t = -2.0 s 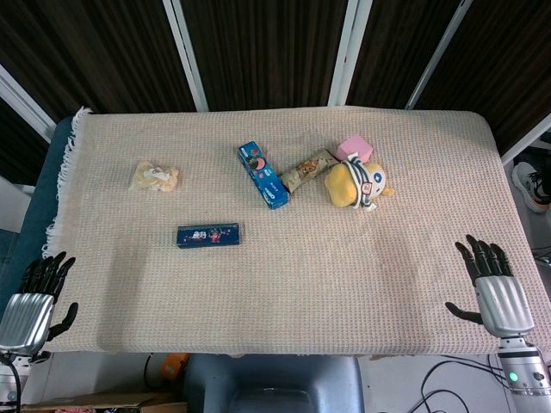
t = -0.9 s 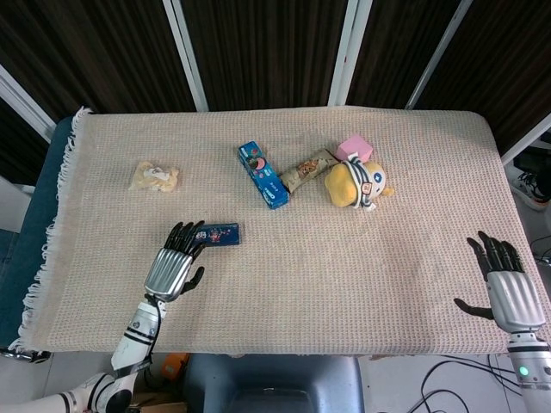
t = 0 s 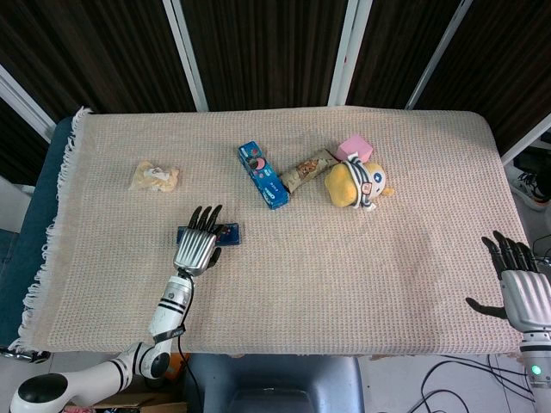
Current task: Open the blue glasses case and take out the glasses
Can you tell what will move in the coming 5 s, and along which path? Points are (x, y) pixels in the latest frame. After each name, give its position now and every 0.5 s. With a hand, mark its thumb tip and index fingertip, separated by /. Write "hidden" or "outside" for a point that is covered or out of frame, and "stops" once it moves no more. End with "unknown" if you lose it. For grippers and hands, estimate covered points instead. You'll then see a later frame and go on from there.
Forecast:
blue glasses case: (208, 235) (208, 235) (208, 235) (208, 234) (209, 230) (210, 224) (210, 222) (210, 222) (210, 222) (203, 229) (187, 250)
thin-framed glasses: hidden hidden hidden hidden (211, 233) (211, 233) (211, 233) (211, 233) (211, 233) (207, 239) (196, 253)
left robot hand: (220, 249)/(225, 226) (222, 245)/(226, 224) (223, 244)/(226, 223) (221, 242)/(226, 222) (218, 223)/(222, 209) (212, 211)/(214, 199) (215, 226)/(223, 209) (198, 237)/(206, 224) (187, 242)/(194, 231) (176, 254)/(182, 241) (178, 283)/(186, 272)

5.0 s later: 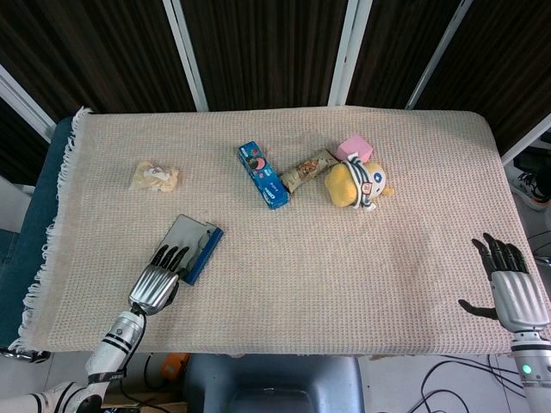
blue glasses case: (187, 250) (191, 277) (213, 299) (222, 293) (225, 292) (225, 292) (225, 292) (224, 292) (222, 284) (216, 266) (214, 263)
thin-framed glasses: (196, 253) (202, 274) (220, 286) (223, 277) (224, 274) (224, 274) (224, 274) (223, 276) (222, 268) (217, 258) (222, 282)
left robot hand: (178, 283)/(186, 272) (206, 306)/(213, 295) (235, 306)/(244, 294) (234, 288)/(244, 275) (222, 272)/(230, 256) (221, 270)/(228, 253) (223, 270)/(228, 256) (223, 271)/(228, 258) (222, 264)/(226, 251) (213, 247)/(216, 235) (210, 244)/(213, 232)
right robot hand: (459, 300)/(473, 239) (461, 303)/(474, 241) (465, 304)/(481, 242) (472, 302)/(491, 240) stops

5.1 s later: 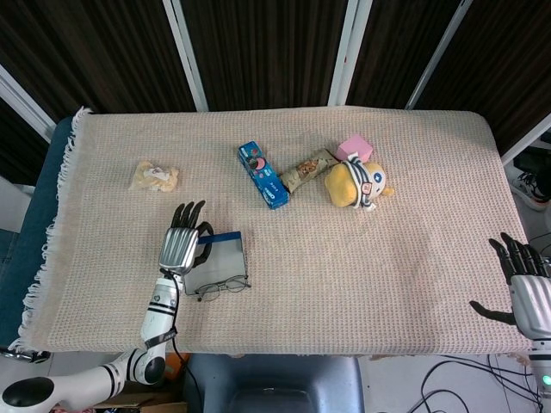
blue glasses case: (214, 262) (213, 251) (214, 246) stops
thin-framed glasses: (223, 287) (223, 287) (223, 287) (223, 287) (223, 287) (223, 287) (223, 287) (223, 287) (224, 287) (231, 286) (247, 288)
left robot hand: (210, 244)/(213, 232) (210, 233)/(212, 213) (210, 232)/(213, 194) (220, 283)/(232, 252) (222, 293)/(232, 267) (221, 291)/(228, 273) (224, 289)/(229, 273) (226, 287)/(229, 276) (226, 285)/(228, 277) (231, 285)/(233, 277) (247, 287)/(250, 280)

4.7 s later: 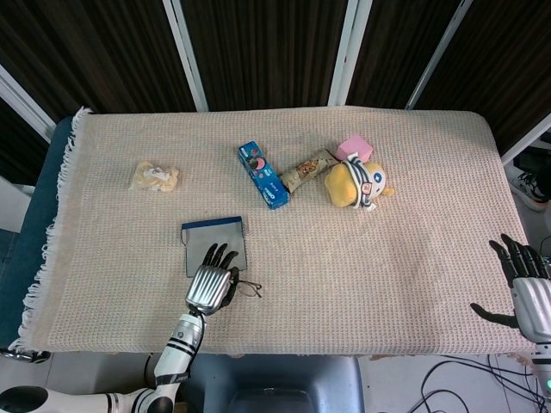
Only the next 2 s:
thin-framed glasses: (235, 286) (255, 290) (271, 292) stops
left robot hand: (234, 286)/(237, 278) (256, 288)/(259, 281) (271, 291)/(278, 272) (228, 287)/(241, 248) (145, 297)/(151, 255)
right robot hand: (471, 305)/(490, 241) (477, 303)/(499, 239) (482, 302)/(506, 238) (478, 303)/(500, 239) (470, 304)/(487, 242)

